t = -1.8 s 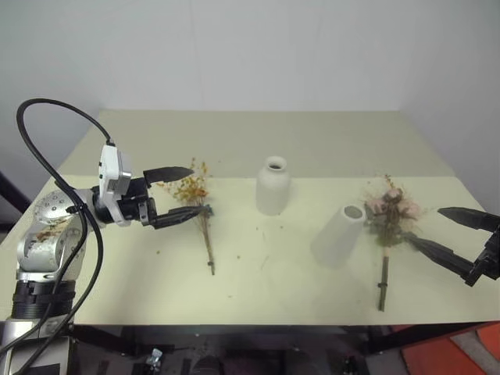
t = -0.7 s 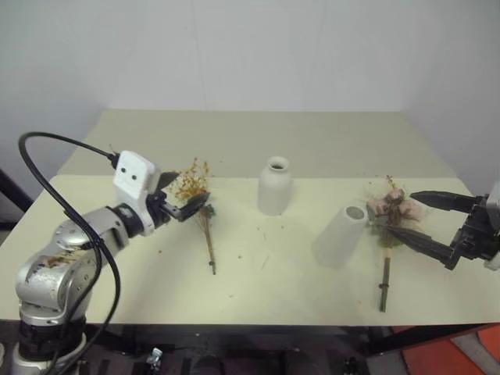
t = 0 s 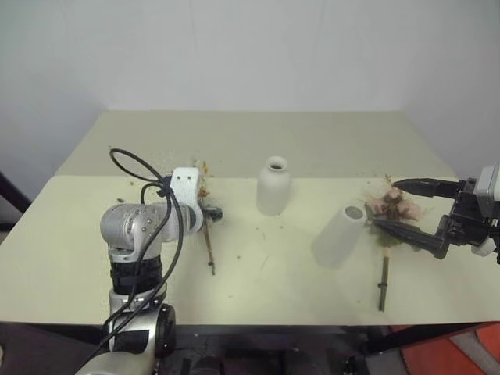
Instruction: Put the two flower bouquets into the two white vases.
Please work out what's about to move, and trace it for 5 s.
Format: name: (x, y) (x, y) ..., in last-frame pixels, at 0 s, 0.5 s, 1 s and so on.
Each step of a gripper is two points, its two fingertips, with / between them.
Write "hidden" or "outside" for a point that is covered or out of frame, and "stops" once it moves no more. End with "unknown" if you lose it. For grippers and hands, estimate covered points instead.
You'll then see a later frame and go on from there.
yellow flower bouquet: (197, 203) (199, 203) (205, 201) (175, 122) (160, 66) (186, 56) (229, 53) (265, 66) (289, 98) (297, 127) (285, 127)
left gripper: (181, 202)/(212, 209) (191, 210)/(215, 209) (202, 210)/(212, 210) (191, 153)/(196, 152) (198, 98)/(201, 98) (227, 84)/(229, 85) (261, 90)/(264, 91) (284, 109)/(286, 111) (292, 131)/(300, 136) (280, 135)/(305, 152) (212, 106)/(234, 129)
right gripper: (392, 184)/(372, 222) (395, 187)/(373, 225) (396, 185)/(375, 223) (394, 183)/(370, 220) (384, 188)/(357, 223) (381, 194)/(353, 228) (386, 197)/(355, 230) (390, 197)/(358, 230) (394, 198)/(360, 230) (395, 199)/(361, 231) (423, 199)/(386, 221)

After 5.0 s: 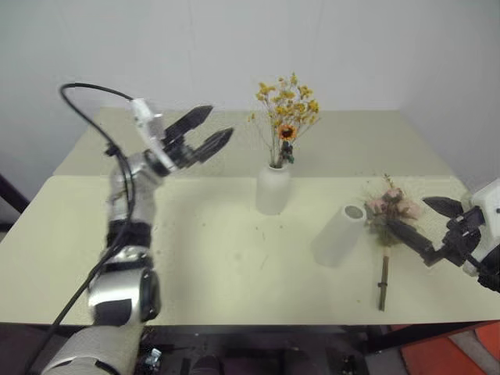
pink rose bouquet: (391, 230) (391, 230) (388, 230) (381, 230) (412, 137) (434, 63) (424, 73) (415, 90) (406, 106) (396, 126) (388, 141)
left gripper: (212, 106)/(234, 129) (254, 172)/(260, 204) (274, 198)/(275, 234) (278, 198)/(279, 233) (278, 195)/(279, 231) (277, 194)/(278, 229) (274, 194)/(275, 229) (273, 193)/(274, 229) (273, 192)/(274, 228) (273, 191)/(274, 227) (268, 190)/(270, 225)
right gripper: (423, 199)/(386, 221) (393, 228)/(375, 239) (379, 243)/(373, 249) (377, 248)/(375, 252) (392, 172)/(388, 173) (400, 112)/(396, 113) (390, 125)/(385, 127) (381, 144)/(376, 146) (372, 161)/(367, 162) (369, 178)/(354, 184) (389, 197)/(359, 214)

